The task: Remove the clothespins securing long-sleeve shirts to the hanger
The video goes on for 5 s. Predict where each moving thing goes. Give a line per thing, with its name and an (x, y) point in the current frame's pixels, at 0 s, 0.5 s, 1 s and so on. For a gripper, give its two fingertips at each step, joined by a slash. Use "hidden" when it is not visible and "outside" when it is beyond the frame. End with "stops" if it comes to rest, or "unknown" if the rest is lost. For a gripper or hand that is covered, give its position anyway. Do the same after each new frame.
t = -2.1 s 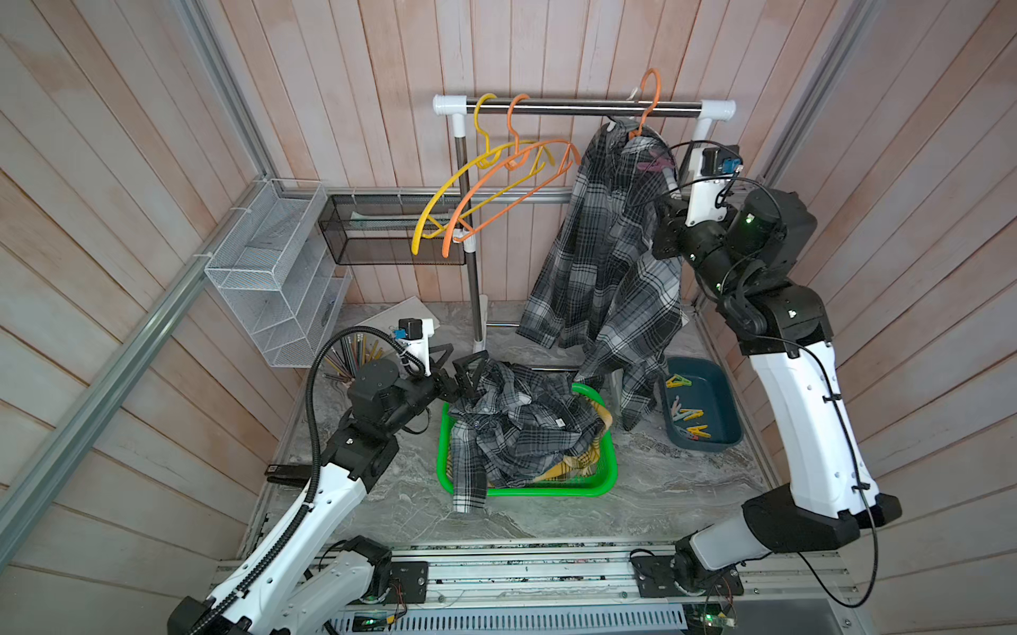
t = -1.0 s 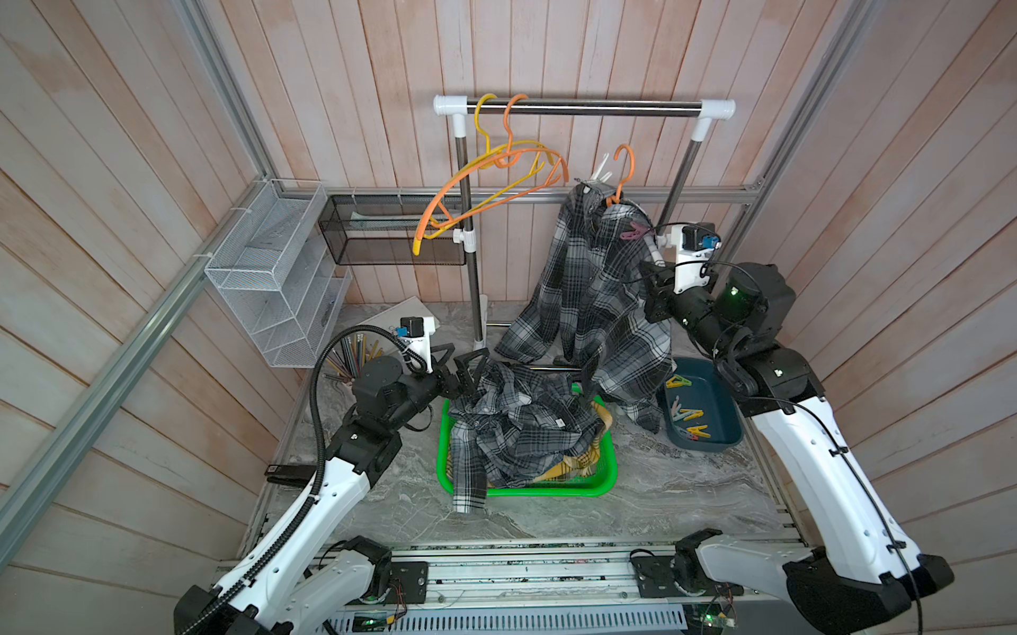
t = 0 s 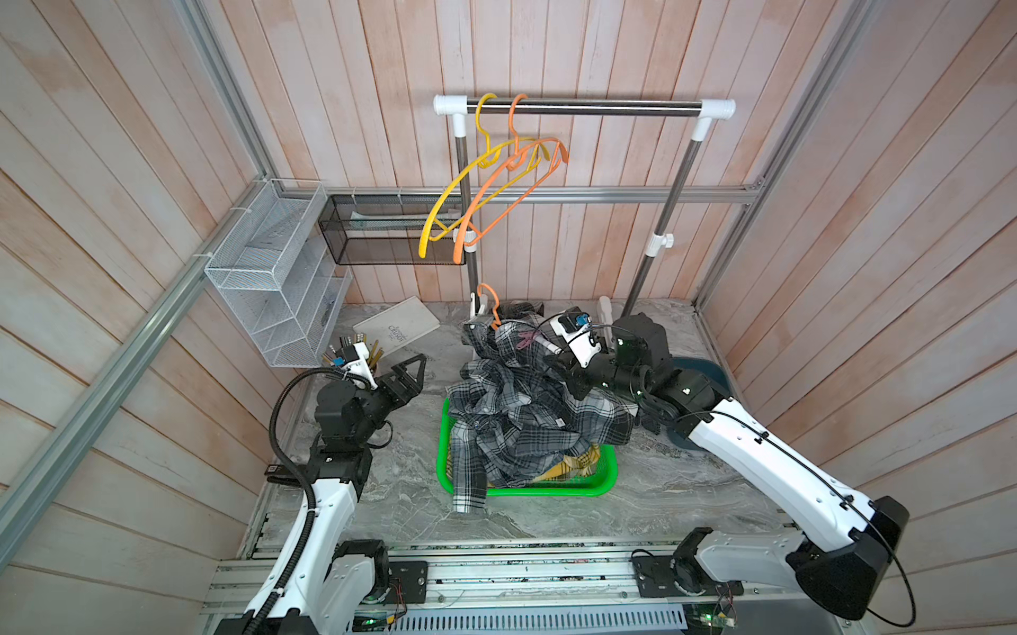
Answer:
grey plaid shirt: (537, 378) (508, 332) (487, 319) (465, 307) (453, 294) (447, 280) (453, 302) (466, 347) (479, 392) (494, 416) (497, 410)
orange plastic hanger: (510, 340) (475, 300) (454, 285) (433, 270) (417, 254) (405, 238) (413, 259) (433, 305) (454, 350) (469, 373) (486, 360)
white clothespin: (475, 305) (418, 257) (387, 241) (356, 224) (333, 210) (317, 197) (331, 220) (365, 267) (399, 315) (424, 341) (448, 327)
pink clothespin: (526, 338) (508, 297) (501, 280) (494, 262) (486, 244) (478, 225) (482, 246) (495, 295) (507, 343) (518, 368) (531, 359)
robot's left gripper: (400, 371)/(424, 357) (408, 372)/(432, 360) (410, 365)/(435, 354) (410, 349)/(436, 341) (429, 317)/(430, 317) (462, 313)/(462, 313) (498, 334)/(498, 334) (518, 390)/(519, 391) (509, 438)/(509, 438) (499, 442)/(508, 441) (454, 424)/(476, 417)
robot's right gripper: (545, 359)/(548, 355) (528, 317)/(531, 312) (523, 315)/(524, 309) (511, 292)/(512, 286) (513, 269)/(513, 262) (495, 243)/(495, 237) (501, 254)/(501, 248) (519, 310)/(519, 306) (522, 361)/(522, 358) (531, 387)/(532, 384) (546, 378)/(548, 376)

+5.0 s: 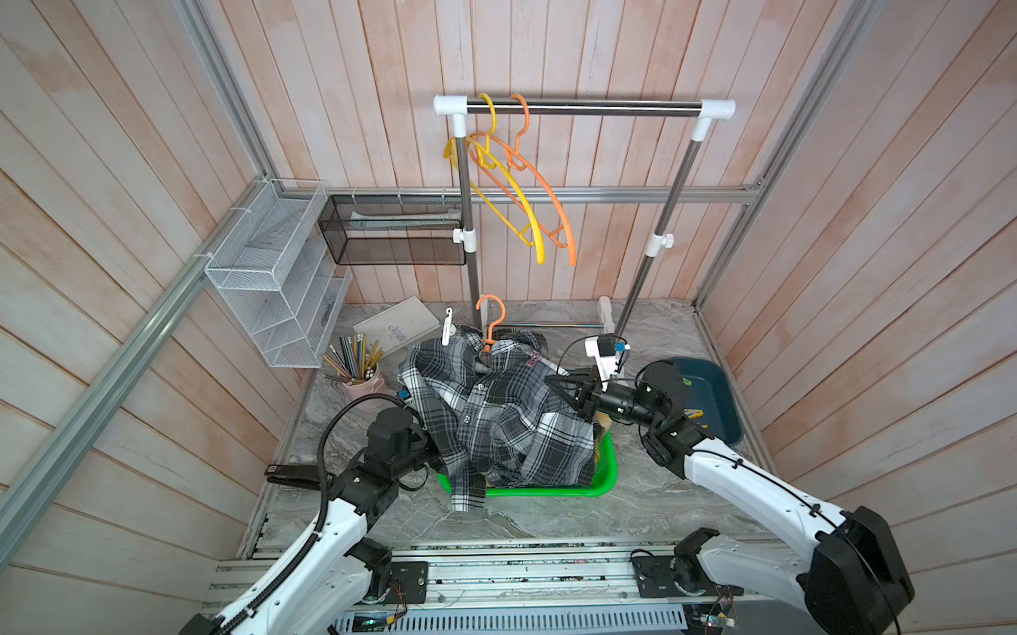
orange plastic hanger: (486, 360) (499, 359) (499, 360) (496, 362) (479, 375) (475, 379) stops
pink clothespin: (531, 359) (543, 360) (543, 361) (541, 363) (524, 369) (519, 374) (517, 374) (516, 374) (515, 377) (515, 378) hidden
robot's left gripper: (454, 424)/(476, 417) (437, 415)/(460, 408) (387, 369)/(413, 361) (461, 326)/(477, 331) (479, 331)/(495, 336) (475, 323)/(490, 326) (487, 324)/(490, 325) stops
robot's right gripper: (546, 378)/(548, 376) (557, 377)/(559, 374) (563, 378)/(565, 375) (555, 379)/(557, 376) (541, 386)/(542, 383) (535, 391)/(537, 387) (532, 391)/(533, 387) (532, 393)/(540, 377) (530, 386)/(542, 361) (515, 391)/(526, 364) (510, 385)/(519, 361)

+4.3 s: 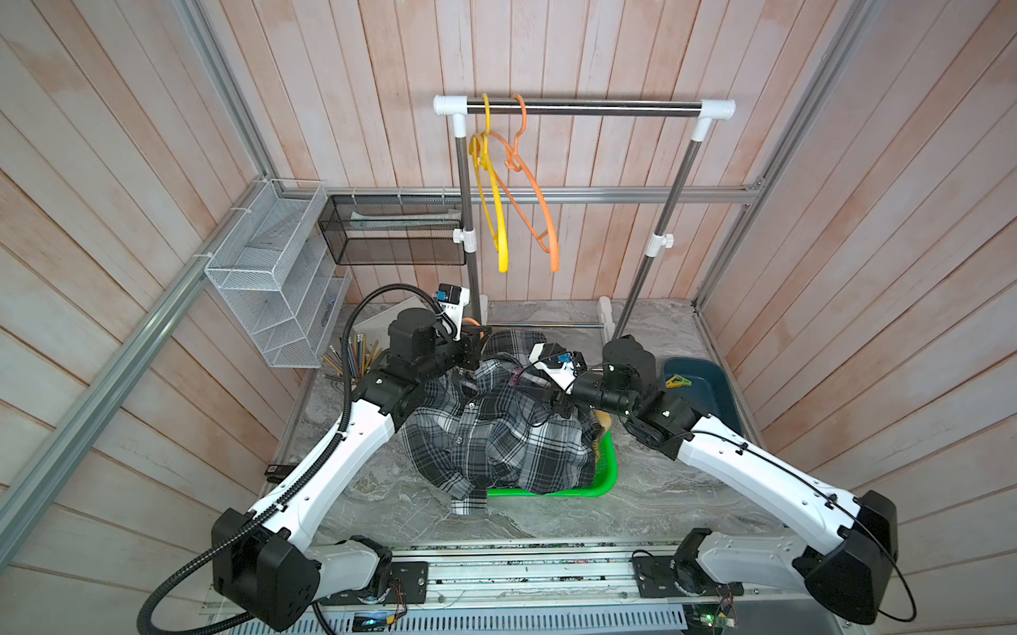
pink clothespin: (515, 378) hidden hidden hidden hidden hidden (663, 368) hidden (714, 410) hidden hidden
robot's right gripper: (517, 387)/(529, 360) (512, 385)/(522, 361) (507, 387)/(517, 362) (509, 375)/(514, 363) (512, 367)/(513, 364) (515, 350)/(516, 347) (619, 338)/(621, 337) (712, 384)/(714, 385) (708, 369)/(723, 379) (577, 351)/(587, 343) (525, 372)/(532, 359)

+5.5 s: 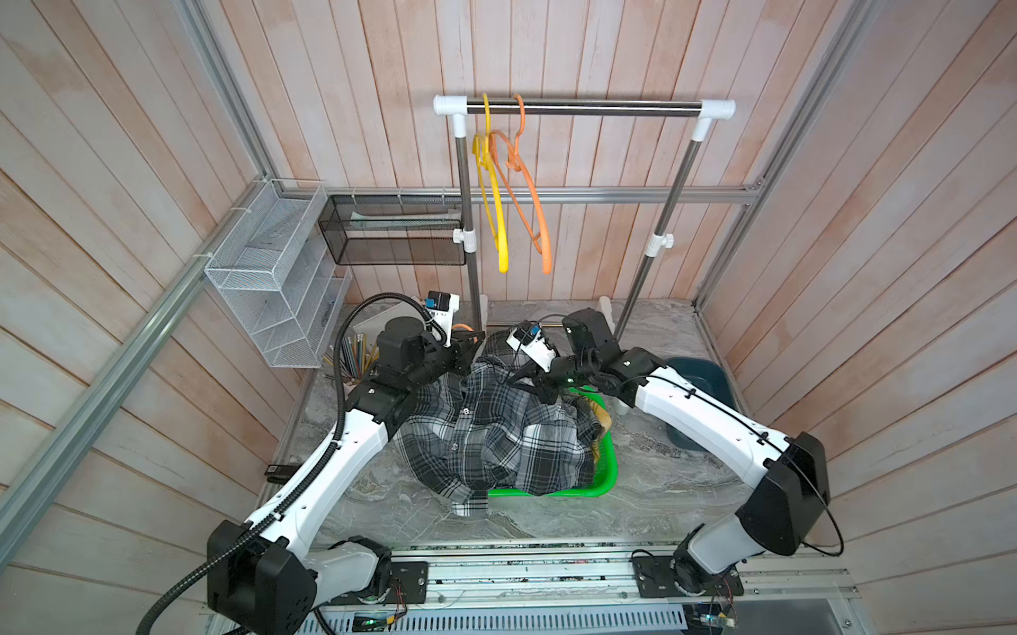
orange plastic hanger: (470, 381) (489, 378) (501, 376) (493, 389) (489, 391) (486, 391) (485, 391) (491, 391) stops
white clothespin: hidden (453, 351) (458, 341) (447, 357) (440, 362) (434, 365) (435, 368) (442, 343) (455, 332) (460, 341) (459, 341)
robot's left gripper: (480, 333)/(483, 334) (421, 312)/(438, 322) (435, 333)/(436, 342) (439, 342)/(439, 352) (446, 348)/(445, 358) (450, 352)/(449, 358) (451, 353)/(451, 355) (449, 316)/(449, 318) (472, 326)/(476, 327) (459, 319)/(463, 320) (455, 319)/(459, 319)
robot's right gripper: (509, 382)/(510, 380) (534, 385)/(536, 382) (550, 383)/(551, 379) (545, 388)/(546, 384) (540, 389)/(541, 384) (536, 385)/(537, 381) (534, 383)/(534, 379) (538, 392)/(539, 389) (542, 406)/(553, 395) (540, 349)/(557, 332) (478, 364)/(489, 349)

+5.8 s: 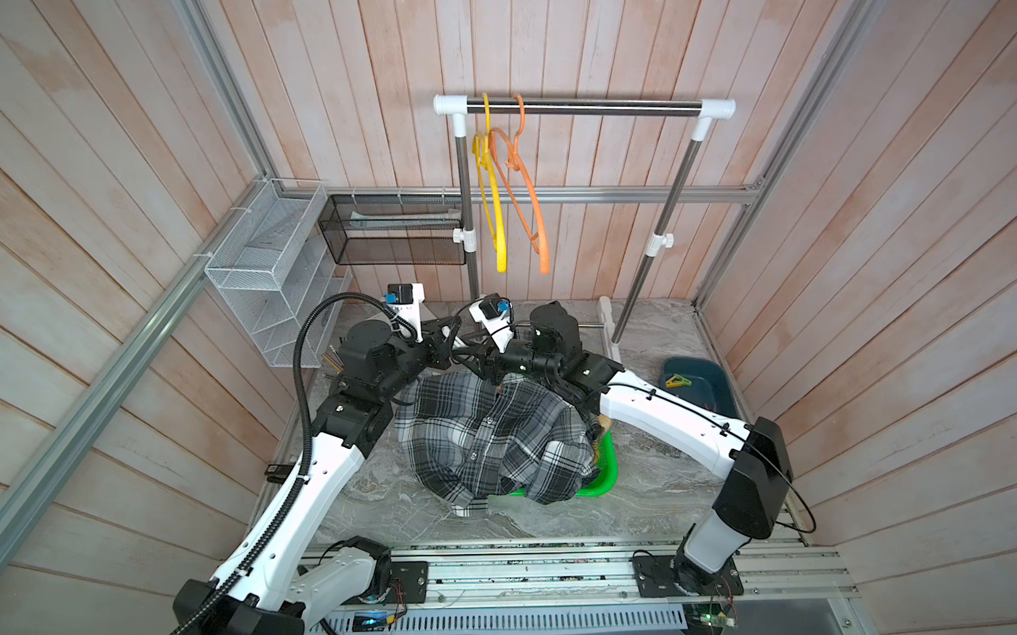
grey plaid shirt: (491, 433) (491, 433) (491, 433) (491, 433) (491, 433) (491, 433) (491, 433) (491, 433) (491, 433) (492, 432) (499, 413)
orange plastic hanger: (499, 391) (499, 391) (499, 391) (499, 391) (499, 391) (499, 391) (499, 391) (499, 391) (498, 391) (497, 391) (505, 368)
white clothespin: (456, 341) (455, 341) (463, 354) (593, 340) (679, 381) hidden hidden hidden hidden hidden (682, 410)
robot's left gripper: (455, 320)/(459, 320) (454, 320)/(459, 321) (419, 315)/(453, 313) (394, 311)/(432, 313) (395, 314)/(434, 316) (396, 318)/(435, 320) (398, 322)/(436, 324) (397, 324)/(435, 326) (397, 326)/(435, 327) (397, 327)/(435, 327) (405, 342)/(438, 341)
robot's right gripper: (451, 353)/(460, 341) (448, 344)/(450, 341) (460, 361)/(463, 357) (587, 349)/(591, 348) (691, 389)/(694, 392) (695, 386)/(706, 397) (571, 357)/(578, 354) (537, 355)/(542, 352) (517, 353)/(520, 350) (505, 353)/(505, 353) (518, 324)/(518, 323)

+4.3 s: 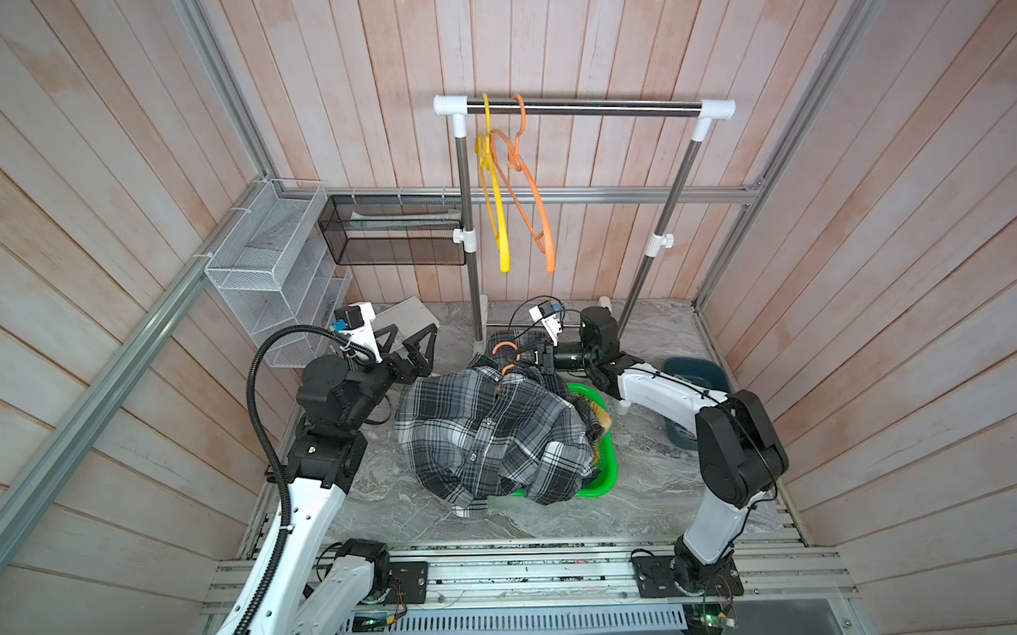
grey plaid shirt: (491, 433) (495, 423) (505, 410) (510, 407) (512, 406) (513, 406) (515, 406) (515, 406) (516, 408) (518, 410) (534, 425)
orange plastic hanger: (497, 391) (500, 382) (512, 364) (519, 361) (534, 359) (556, 356) (562, 355) (565, 353) (564, 351) (561, 348) (521, 349)
robot's left gripper: (397, 326)/(435, 327) (403, 333)/(438, 333) (406, 358)/(436, 356) (421, 370)/(433, 369) (408, 362)/(408, 362) (405, 372)/(405, 372) (403, 373)/(404, 373) (405, 373)/(405, 373) (407, 375)/(408, 375) (416, 376)/(416, 376) (477, 404)/(487, 403)
robot's right gripper: (506, 357)/(508, 355) (509, 340)/(509, 339) (528, 317)/(528, 316) (536, 314)/(536, 312) (552, 312)/(552, 311) (595, 325)/(596, 324) (614, 331)/(614, 330) (626, 332)/(626, 330) (634, 331)/(634, 330) (625, 327)/(625, 325) (569, 322)/(569, 321)

